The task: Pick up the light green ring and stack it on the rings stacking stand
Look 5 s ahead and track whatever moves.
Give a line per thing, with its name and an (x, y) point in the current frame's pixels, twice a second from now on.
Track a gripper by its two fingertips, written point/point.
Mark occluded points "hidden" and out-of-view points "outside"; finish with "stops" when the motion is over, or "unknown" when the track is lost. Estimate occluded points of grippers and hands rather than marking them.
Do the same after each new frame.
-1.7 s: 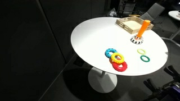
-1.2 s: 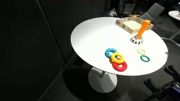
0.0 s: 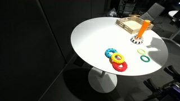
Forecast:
gripper: outside/(171, 25) (167, 26)/(158, 27) (153, 31)/(145, 33) (152, 31)/(144, 33) (152, 32)/(144, 33) (151, 35)/(144, 37) (151, 41)/(143, 44) (146, 44)/(139, 48) (146, 47)/(138, 51) (146, 49)/(138, 52) (145, 50)/(139, 53)

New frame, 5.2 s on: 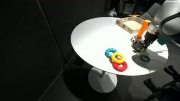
light green ring: (142, 50) (143, 38) (144, 27) (147, 23) (149, 20) (149, 20) (145, 21) (143, 21) (144, 21) (144, 23) (136, 35)
orange ring stacking stand: (141, 33) (140, 33) (139, 33) (138, 32) (138, 32) stops
gripper: (145, 49)/(139, 51) (145, 37)/(139, 39) (147, 26)/(140, 28) (149, 20)/(142, 22) (152, 19)/(145, 21) (152, 19)/(144, 21) (148, 19)/(141, 21) (145, 20)/(138, 21) (146, 20)/(139, 21) (147, 22)/(140, 23) (149, 23)/(140, 24)

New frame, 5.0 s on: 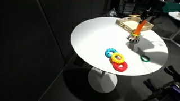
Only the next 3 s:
light green ring: (136, 35) (136, 35) (136, 35) (137, 35) (139, 37) (140, 38) (141, 38)
orange ring stacking stand: (137, 32) (137, 32) (137, 32) (138, 32) (140, 34) (142, 35) (142, 35)
gripper: (149, 23)/(140, 24) (149, 22)/(140, 23) (144, 24)/(140, 24) (144, 24)/(140, 25) (146, 26)/(142, 26) (148, 27)/(144, 28) (152, 28)/(145, 30)

